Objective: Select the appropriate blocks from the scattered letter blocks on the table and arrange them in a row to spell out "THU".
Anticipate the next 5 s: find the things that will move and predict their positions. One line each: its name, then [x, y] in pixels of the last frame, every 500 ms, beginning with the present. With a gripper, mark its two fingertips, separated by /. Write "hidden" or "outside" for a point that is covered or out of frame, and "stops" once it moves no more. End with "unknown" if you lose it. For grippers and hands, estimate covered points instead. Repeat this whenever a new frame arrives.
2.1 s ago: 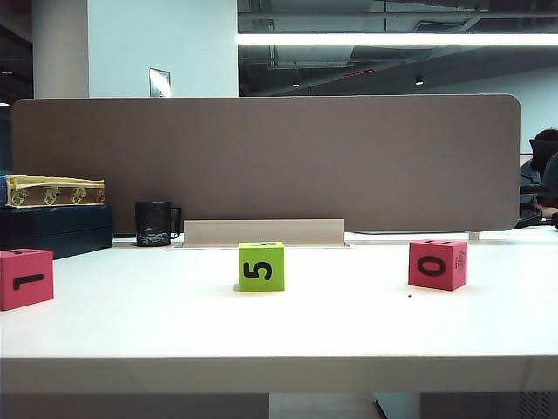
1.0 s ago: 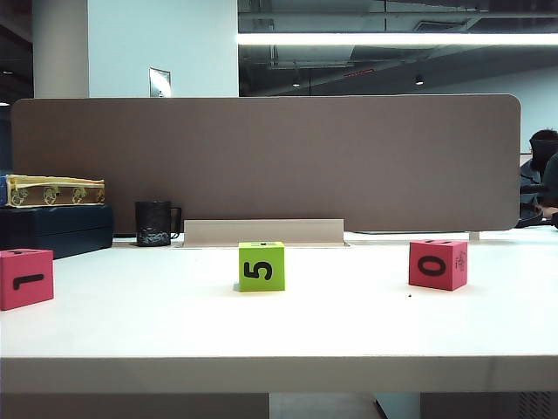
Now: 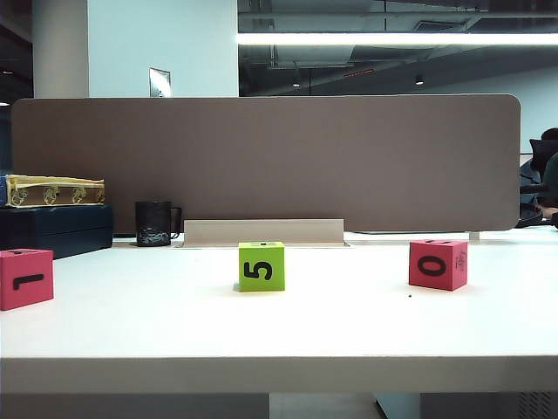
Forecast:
pink block with 1 and bell picture: [21, 279] [21, 279] [21, 279] [21, 279] [21, 279] [21, 279] [22, 277] [26, 272] [36, 264] [51, 269] [51, 269]
robot's left gripper: outside outside [3, 109]/[5, 108] [30, 167]/[31, 167] [29, 196]/[31, 195] [36, 228]/[38, 228] [28, 233]/[30, 233] [38, 248]/[39, 248] [62, 243]/[64, 243] [86, 184]/[87, 184] [41, 212]/[86, 211]
robot's right gripper: outside outside outside [299, 39]/[301, 40] [295, 29]/[297, 30] [274, 60]/[276, 61] [272, 62]/[274, 63] [272, 62]/[274, 63] [271, 69]/[273, 70] [279, 77]/[280, 77] [280, 77]/[281, 78]

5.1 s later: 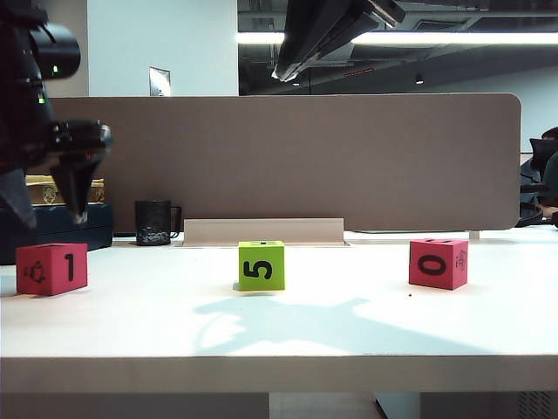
pink block with 1 and bell picture: [51, 269] [51, 267] [53, 268] [58, 269] [59, 269] [80, 268] [102, 267] [131, 266] [172, 266] [200, 267] [201, 268]
robot's left gripper: [35, 225]/[82, 224] [29, 250]/[77, 250] [39, 232]/[89, 230] [32, 243]/[94, 242] [27, 264]/[84, 263] [50, 264]/[96, 263] [81, 266]/[118, 266] [110, 270]/[146, 271] [160, 271]/[195, 268] [175, 271]/[216, 268] [168, 253]/[226, 247]
robot's right gripper: [280, 77]/[281, 78] [280, 78]/[282, 79] [281, 78]/[282, 79] [280, 78]/[282, 79] [280, 78]/[282, 79] [280, 78]/[282, 79] [280, 79]/[282, 80] [282, 81]/[283, 82] [282, 81]/[283, 82] [286, 85]/[287, 86] [292, 87]/[293, 88]

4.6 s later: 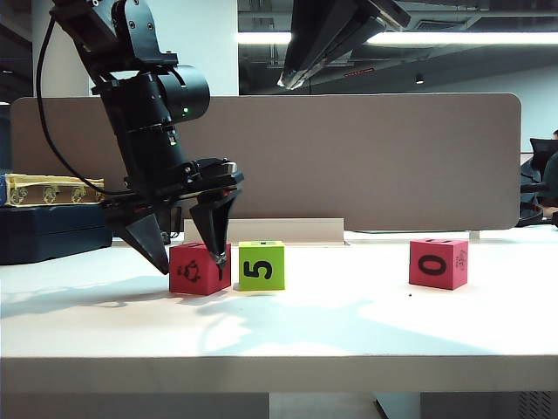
pink block with 0 and T: [438, 264] [438, 264] [438, 264] [438, 264] [438, 264] [438, 264] [438, 264] [436, 264] [429, 262] [426, 261] [424, 261]
robot's left gripper: [170, 272]/[222, 267] [175, 230]/[231, 223] [172, 199]/[226, 190] [191, 93]/[219, 78] [202, 32]/[202, 31] outside outside stops
robot's right gripper: [286, 85]/[287, 86] [302, 91]/[304, 91] [399, 140]/[401, 140] [408, 173]/[409, 173] [443, 198]/[445, 198] [436, 231]/[468, 231] [420, 237]/[477, 238] [409, 242]/[468, 248] [397, 246]/[453, 254] [390, 230]/[445, 238] [394, 231]/[442, 238]

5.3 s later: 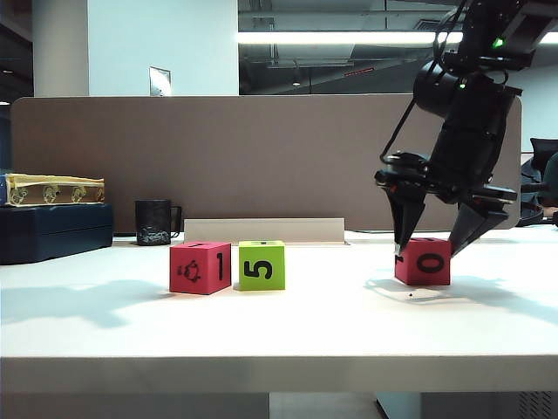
pink block with 0 and T: [423, 262] [419, 262] [386, 260] [334, 257] [326, 264] stops
robot's left gripper: outside outside outside outside outside outside [191, 4]/[193, 3] stops
robot's right gripper: [397, 253]/[446, 259] [403, 254]/[436, 258] [374, 252]/[406, 258] [315, 248]/[347, 255] [291, 248]/[347, 264] [291, 203]/[316, 212] [261, 224]/[262, 224] [277, 236]/[279, 236] [267, 239]/[269, 239] [273, 260]/[275, 260] [283, 251]/[285, 251]

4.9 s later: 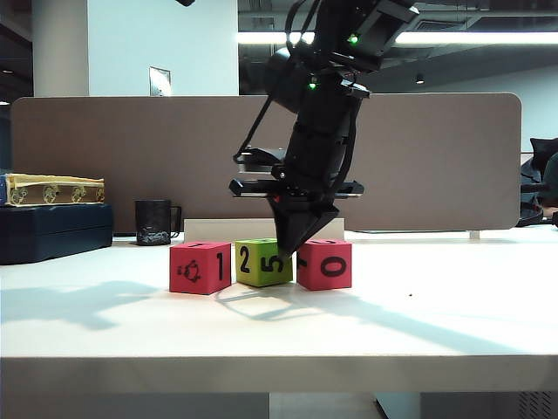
robot's right gripper: [282, 256]/[284, 256] [281, 240]/[282, 240] [254, 216]/[256, 217] [197, 229]/[198, 229] [188, 258]/[189, 258] [206, 253]/[208, 253] [196, 248]/[198, 248] [245, 229]/[246, 229] [244, 242]/[246, 242] [241, 244]/[242, 244] [252, 237]/[253, 236]

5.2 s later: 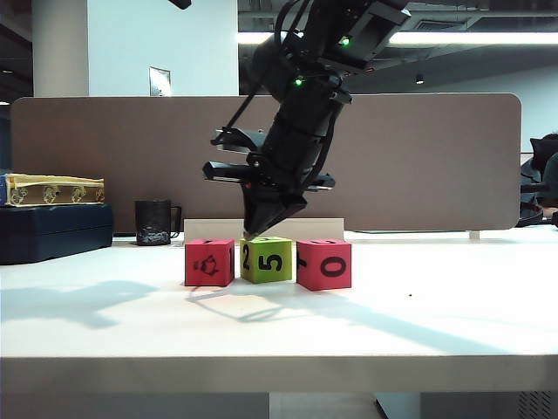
green block with 5 and 2: [266, 260] [266, 260] [269, 259] [282, 258] stops
pink block with 0 and T: [324, 264] [324, 264] [324, 264] [324, 264] [324, 264] [324, 264] [330, 264] [337, 263] stops
robot's left gripper: [186, 8]/[187, 7] [186, 8]/[187, 7] [186, 8]/[187, 7] [186, 8]/[187, 7] [187, 7]/[188, 6] [187, 7]/[188, 6] [186, 8]/[187, 7] [185, 9]/[186, 8] [185, 8]/[186, 7] [190, 45]/[191, 45] [147, 138]/[148, 138]
robot's right gripper: [246, 238]/[248, 238] [243, 242]/[245, 242] [253, 244]/[255, 244] [275, 249]/[277, 249] [270, 199]/[271, 199] [298, 233]/[300, 233] [295, 260]/[297, 260] [310, 255]/[312, 255] [300, 246]/[302, 246] [319, 215]/[320, 215] [378, 231]/[380, 231]

